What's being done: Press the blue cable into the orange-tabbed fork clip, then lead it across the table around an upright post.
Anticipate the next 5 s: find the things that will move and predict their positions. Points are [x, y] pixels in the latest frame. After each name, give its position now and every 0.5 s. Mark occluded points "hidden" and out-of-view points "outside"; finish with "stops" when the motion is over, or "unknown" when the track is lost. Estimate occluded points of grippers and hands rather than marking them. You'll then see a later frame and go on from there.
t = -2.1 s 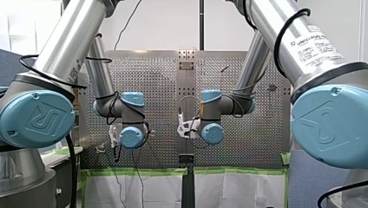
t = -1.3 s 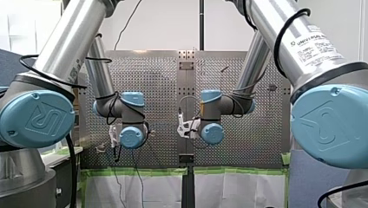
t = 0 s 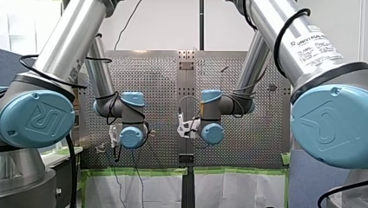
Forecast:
blue cable: [136, 168] [136, 168] [136, 168] [136, 168] [136, 169] [134, 170] [133, 171] [131, 171] [130, 171] [127, 172] [125, 174]
robot's left gripper: [145, 127] [145, 127] [145, 127] [145, 127] [145, 127] [145, 127] [144, 133] [143, 136] [138, 132] [133, 134] [130, 139]
robot's right gripper: [197, 123] [197, 123] [197, 123] [197, 123] [197, 123] [197, 123] [195, 125] [197, 143] [197, 143] [192, 138] [190, 144]

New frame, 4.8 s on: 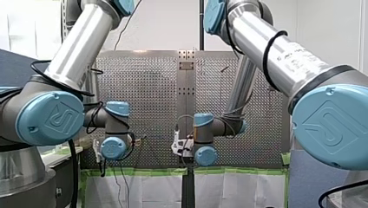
robot's left gripper: [131, 138] [131, 139] [128, 144] [132, 142] [134, 140] [134, 145] [133, 148] [130, 152] [130, 144] stops
robot's right gripper: [191, 140] [189, 147] [191, 142] [195, 141] [198, 145] [197, 145] [196, 143] stops

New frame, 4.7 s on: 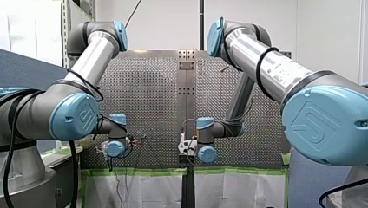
blue cable: [127, 173] [127, 173] [127, 173] [127, 173] [125, 171] [124, 168] [124, 168] [129, 167] [133, 166] stops
robot's left gripper: [131, 140] [130, 145] [132, 141] [133, 145] [131, 142] [128, 143] [130, 144] [132, 146] [133, 139] [132, 147] [133, 148]
robot's right gripper: [196, 141] [196, 141] [197, 142] [198, 142] [201, 139] [207, 137] stops

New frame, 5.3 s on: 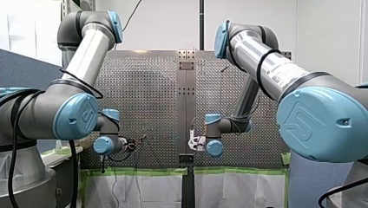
robot's left gripper: [134, 144] [137, 141] [138, 141] [138, 141] [142, 141] [151, 138] [159, 136] [151, 135] [153, 133] [153, 138] [153, 138]

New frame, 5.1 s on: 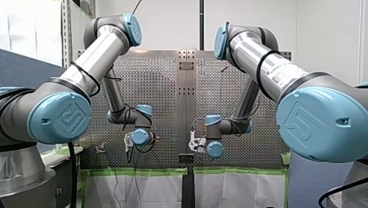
blue cable: [136, 164] [136, 164] [136, 164] [136, 164] [137, 164] [137, 164] [137, 163] [137, 162] [138, 158] [139, 153] [141, 144]
robot's left gripper: [152, 138] [153, 137] [154, 138] [154, 139] [154, 138] [154, 139] [157, 139] [157, 137] [161, 125] [162, 110] [165, 89]
robot's right gripper: [207, 141] [207, 141] [207, 141] [207, 141] [207, 141] [207, 141] [207, 142] [209, 140] [209, 128] [209, 112] [209, 94]

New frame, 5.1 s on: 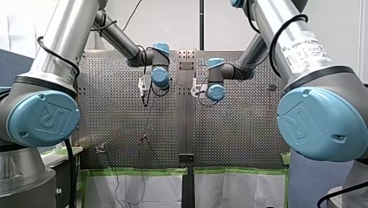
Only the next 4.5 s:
blue cable: [141, 141] [144, 135] [146, 129] [149, 125] [156, 124] [163, 125] [167, 126] [170, 127] stops
robot's left gripper: [165, 84] [166, 72] [168, 64] [172, 56] [181, 54] [196, 61] [205, 67] [209, 71] [210, 61] [210, 69]
robot's right gripper: [209, 90] [209, 69] [215, 48] [231, 42] [238, 43] [244, 47] [252, 55] [257, 58] [260, 65] [260, 72]

